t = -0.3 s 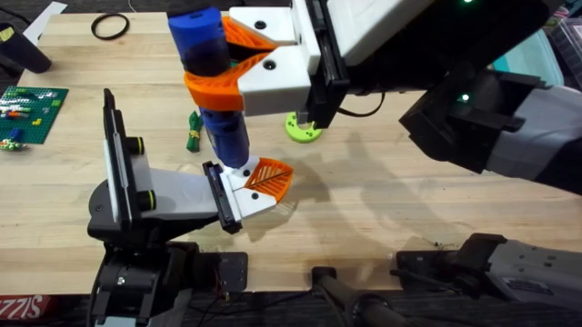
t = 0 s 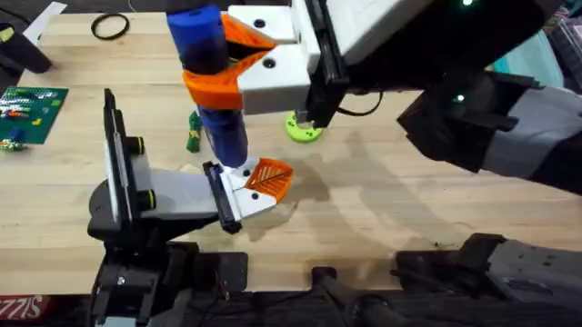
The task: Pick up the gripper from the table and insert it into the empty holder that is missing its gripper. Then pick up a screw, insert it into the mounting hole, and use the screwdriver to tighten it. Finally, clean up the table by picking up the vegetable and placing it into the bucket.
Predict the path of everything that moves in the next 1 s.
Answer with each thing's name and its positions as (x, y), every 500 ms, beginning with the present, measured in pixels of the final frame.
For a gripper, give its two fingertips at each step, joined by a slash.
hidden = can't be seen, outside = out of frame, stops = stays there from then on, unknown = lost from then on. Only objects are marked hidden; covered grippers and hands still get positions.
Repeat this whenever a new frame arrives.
blue electric screwdriver: (210, 82) (223, 59) (315, 47)
right gripper: (185, 77)/(187, 42) (199, 55)/(204, 18) (299, 39)/(305, 11)

